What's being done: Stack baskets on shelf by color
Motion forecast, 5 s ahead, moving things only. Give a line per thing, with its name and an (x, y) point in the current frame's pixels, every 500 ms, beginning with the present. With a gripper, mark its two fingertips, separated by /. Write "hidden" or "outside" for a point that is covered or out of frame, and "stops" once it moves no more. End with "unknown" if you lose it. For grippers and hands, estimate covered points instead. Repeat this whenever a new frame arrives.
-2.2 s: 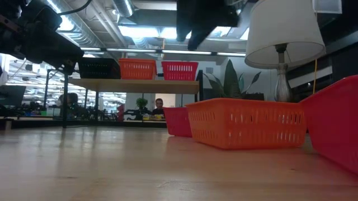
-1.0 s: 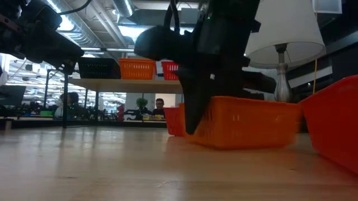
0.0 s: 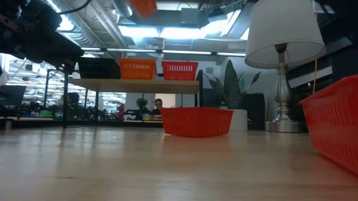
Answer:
orange plastic basket: (141, 0) (144, 24) (146, 42) (145, 49) (143, 57) (141, 66) (141, 66) (141, 66) (141, 66) (137, 68) (137, 68)
robot's right gripper: outside (140, 35)/(140, 35) (141, 45)/(141, 45) (141, 50)/(141, 50) (143, 52)/(145, 53) (135, 40)/(138, 41) (154, 56)/(157, 56) (159, 56)/(162, 54) (159, 61)/(162, 59) (156, 55)/(160, 54) (144, 53)/(147, 52)

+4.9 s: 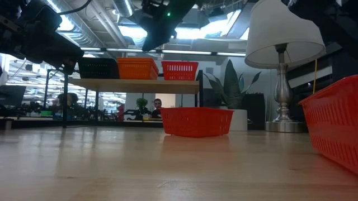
red plastic basket: (197, 122) (197, 122) (197, 122) (197, 122) (197, 122) (197, 122) (197, 122) (197, 122) (197, 122) (198, 122) (188, 80)
robot's right gripper: (143, 50)/(146, 50) (147, 56)/(150, 55) (151, 58)/(154, 57) (167, 41)/(172, 43) (176, 60)/(181, 60) (178, 92)/(182, 91) (201, 82)/(205, 81) (177, 93)/(183, 95) (179, 110)/(185, 110) (184, 122)/(190, 122) (178, 110)/(178, 110)

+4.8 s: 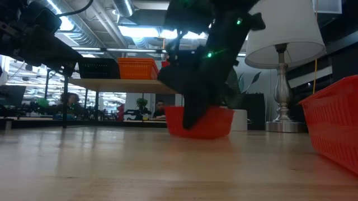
red plastic basket: (199, 122) (171, 16) (172, 8) (182, 44) (182, 48) (181, 53) (180, 59) (179, 67) stops
robot's right gripper: (186, 130)/(189, 129) (162, 19)/(162, 20) (166, 14)/(166, 14) (182, 43)/(182, 43) (179, 52)/(179, 52) (179, 53)/(180, 53) (180, 55)/(181, 55) (179, 61)/(179, 61) (190, 35)/(192, 39) outside outside

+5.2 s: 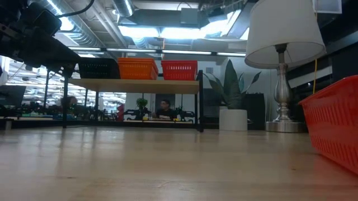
red plastic basket: (341, 124) (341, 124) (344, 110) (346, 95) (288, 52) (175, 1) (156, 15) (180, 39) (186, 50) (183, 55) (181, 63)
robot's right gripper: outside outside outside outside outside outside (144, 23)/(144, 23) (181, 48)/(181, 48) (184, 54)/(184, 54) (184, 54)/(185, 54) (185, 50)/(188, 53)

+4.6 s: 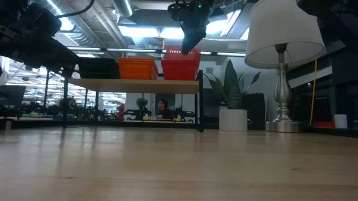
red plastic basket: (182, 59) (181, 64) (180, 68) stops
robot's right gripper: (184, 54)/(185, 55) (193, 42)/(196, 46) (195, 32)/(192, 37) (250, 79)/(242, 82) (278, 69)/(269, 76) (325, 26)/(303, 40) (351, 0)/(323, 14) (350, 11)/(322, 20) stops

